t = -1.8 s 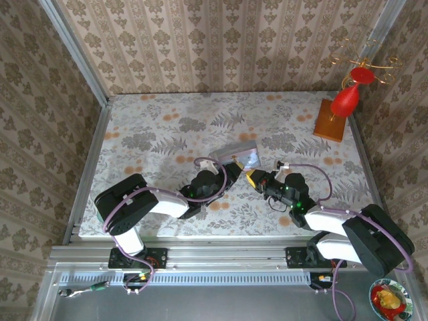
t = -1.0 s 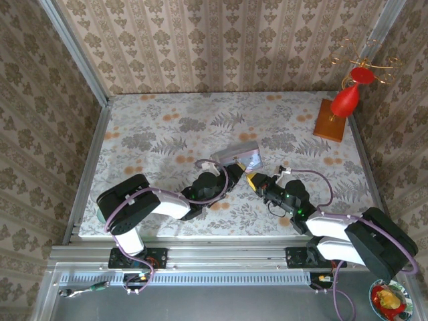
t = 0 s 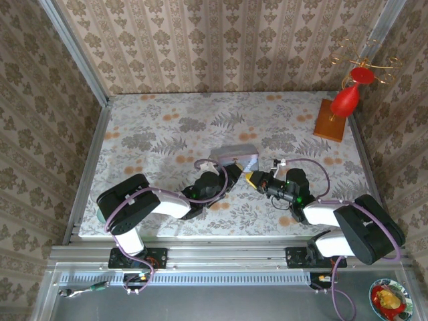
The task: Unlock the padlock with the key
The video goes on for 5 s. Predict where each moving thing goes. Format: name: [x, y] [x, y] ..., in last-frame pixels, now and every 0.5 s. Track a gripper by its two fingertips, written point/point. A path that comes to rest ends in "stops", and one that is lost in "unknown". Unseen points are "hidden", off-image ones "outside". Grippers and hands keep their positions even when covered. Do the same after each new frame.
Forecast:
small black padlock: [238, 167] [239, 167] [239, 167] [240, 168] [241, 170] [241, 172] [242, 174] stops
small silver key: [244, 174] [244, 174] [244, 175] [244, 177] [245, 179] [246, 179] [246, 180] [247, 180] [246, 180] [246, 180] [250, 183]
robot's left gripper: [241, 169]/[242, 167] [242, 169]/[243, 168] [242, 169]/[243, 167] [243, 171]/[245, 170] [245, 174]/[246, 172] [246, 175]/[247, 174] [247, 178]/[248, 177] [246, 179]/[247, 178] [247, 180]/[248, 179] [246, 178]/[247, 177] [242, 177]/[243, 176]
robot's right gripper: [246, 176]/[246, 177] [245, 177]/[245, 177] [244, 178]/[244, 179] [244, 180]/[245, 182] [245, 181]/[247, 184] [247, 182]/[249, 185] [248, 182]/[250, 186] [249, 183]/[251, 186] [249, 183]/[250, 184] [248, 181]/[250, 184] [251, 184]/[253, 187]

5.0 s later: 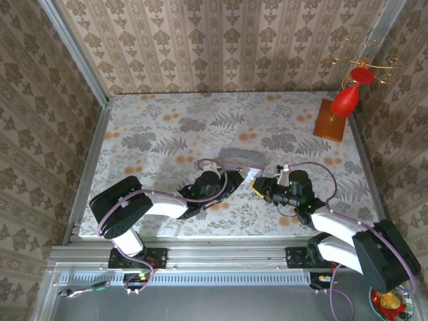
light blue tin box: [241, 165] [240, 163] [239, 163] [237, 164] [235, 164] stops
small black padlock: [240, 176] [232, 178] [231, 179] [229, 180] [226, 181] [222, 182] stops
small silver key: [250, 183] hidden hidden hidden hidden hidden hidden hidden [245, 181] [240, 184] [235, 187]
robot's left gripper: [242, 177]/[243, 176] [234, 179]/[236, 178] [233, 182]/[235, 181] [230, 186]/[233, 185] [226, 187]/[233, 184] [215, 187]/[225, 184] [211, 187]/[223, 185] [208, 186]/[220, 185] [226, 182]/[234, 191] [236, 184]/[239, 194] [239, 190]/[239, 190]
robot's right gripper: [251, 183]/[253, 187] [257, 196]/[261, 197] [257, 195]/[262, 195] [254, 193]/[259, 194] [252, 188]/[258, 188] [251, 189]/[258, 189] [250, 185]/[255, 185] [253, 182]/[253, 182] [247, 180]/[247, 180] [240, 186]/[240, 186] [238, 185]/[238, 184]

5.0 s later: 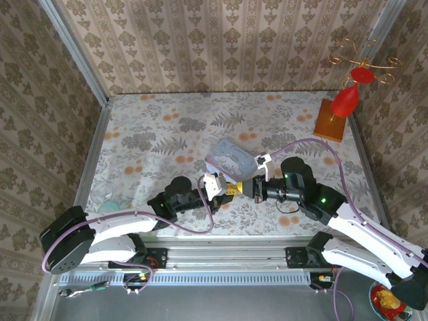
small silver key: [235, 187] [241, 186] [241, 188] [237, 194] [234, 199] [233, 201] [233, 202] [237, 196] [240, 190] [237, 191] [238, 184]
robot's left gripper: [238, 189]/[239, 190] [235, 191]/[235, 191] [235, 194]/[235, 195] [233, 201]/[233, 201] [233, 202]/[234, 203] [233, 204]/[233, 205] [232, 206]/[232, 207] [221, 189]/[224, 197] [196, 177]/[209, 183] [198, 176]/[212, 179] [200, 173]/[213, 176]
robot's right gripper: [238, 185]/[238, 185] [240, 184]/[245, 181] [243, 192]/[247, 186] [235, 201]/[238, 195] [235, 200]/[236, 198] [235, 202]/[236, 199] [235, 202]/[236, 201] [243, 189]/[244, 189] [245, 191]/[245, 191] [237, 197]/[238, 197] [236, 186]/[236, 186]

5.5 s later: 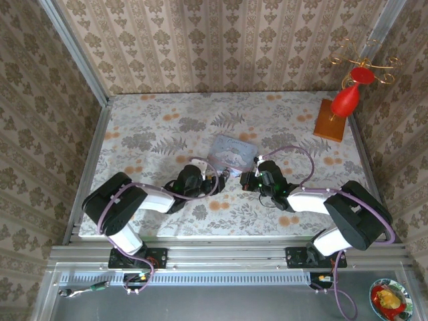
light blue tin box: [232, 156] [233, 155] [234, 154] [235, 156] [236, 157] [237, 157] [238, 158] [239, 160] [241, 162] stops
small black padlock: [223, 177] [225, 175] [226, 174] [230, 172] [235, 170] [238, 167] [241, 168] [243, 167] [245, 166] stops
small silver key: [239, 177] [240, 176] [242, 175] [246, 173] [249, 176] [252, 182] [253, 182] [254, 181] stops
robot's left gripper: [212, 177]/[223, 179] [219, 173]/[228, 175] [227, 172]/[229, 173] [231, 173]/[232, 173] [234, 170]/[235, 169] [238, 169]/[239, 168] [240, 170]/[241, 169] [243, 168]/[244, 167] stops
robot's right gripper: [242, 177]/[242, 177] [242, 177]/[243, 177] [244, 175]/[245, 175] [246, 173]/[247, 173] [253, 178]/[253, 178] [254, 182]/[255, 183] [256, 186]/[256, 186] [256, 184]/[256, 184] stops

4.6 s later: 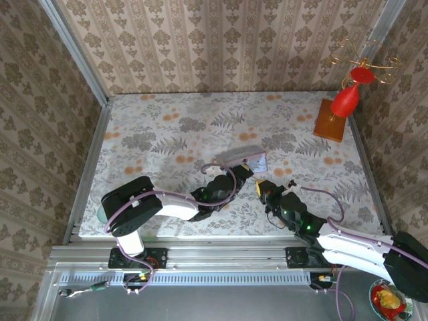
small silver key: [257, 179] [257, 179] [257, 179] [255, 178] [253, 177] [252, 176] [251, 176] stops
robot's right gripper: [258, 182]/[258, 182] [258, 182]/[258, 182] [258, 181]/[258, 182] [257, 181]/[257, 182] [255, 180]/[255, 180] [253, 180]/[253, 180] [251, 180]/[252, 180] [253, 179]/[253, 179] [252, 179]/[252, 180] stops

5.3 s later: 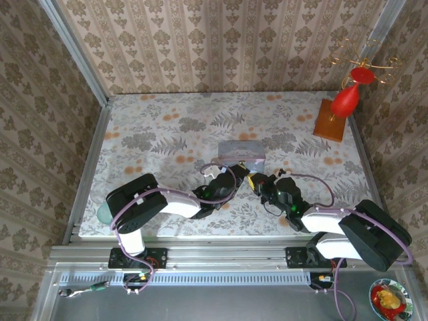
small black padlock: [243, 167] [244, 168] [242, 173] [238, 180] [236, 181] [236, 181] [235, 182] [233, 183] [234, 185] [234, 181] [235, 175]
small silver key: [247, 174] [249, 174] [246, 182] [240, 192] [236, 191] [236, 189] [236, 190] [235, 191] [235, 191] [233, 189] [232, 187]
robot's left gripper: [244, 170]/[244, 168] [244, 170]/[245, 169] [242, 175]/[243, 174] [235, 181]/[237, 180] [235, 182]/[236, 181] [235, 182]/[236, 181] [234, 180]/[235, 179] [229, 183]/[233, 178] [206, 170]/[218, 166] [208, 155]/[222, 156] [213, 157]/[225, 158]
robot's right gripper: [249, 176]/[249, 176] [249, 176]/[251, 184] [249, 188]/[255, 189] [241, 197]/[247, 193] [237, 194]/[244, 188] [239, 191]/[242, 188] [239, 188]/[239, 188] [237, 191]/[238, 190] [237, 190]/[243, 189] [233, 181]/[242, 180] [235, 176]/[243, 176]

